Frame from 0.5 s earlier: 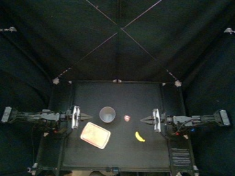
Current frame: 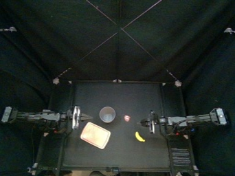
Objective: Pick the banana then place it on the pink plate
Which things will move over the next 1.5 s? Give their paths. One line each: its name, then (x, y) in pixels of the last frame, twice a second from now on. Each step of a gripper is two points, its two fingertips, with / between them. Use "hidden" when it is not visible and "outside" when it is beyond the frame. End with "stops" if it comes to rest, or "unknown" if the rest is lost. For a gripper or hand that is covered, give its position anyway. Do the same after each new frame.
right gripper: (137, 123)/(137, 123) (145, 127)/(145, 126) (144, 135)/(142, 133) (142, 140)/(140, 136)

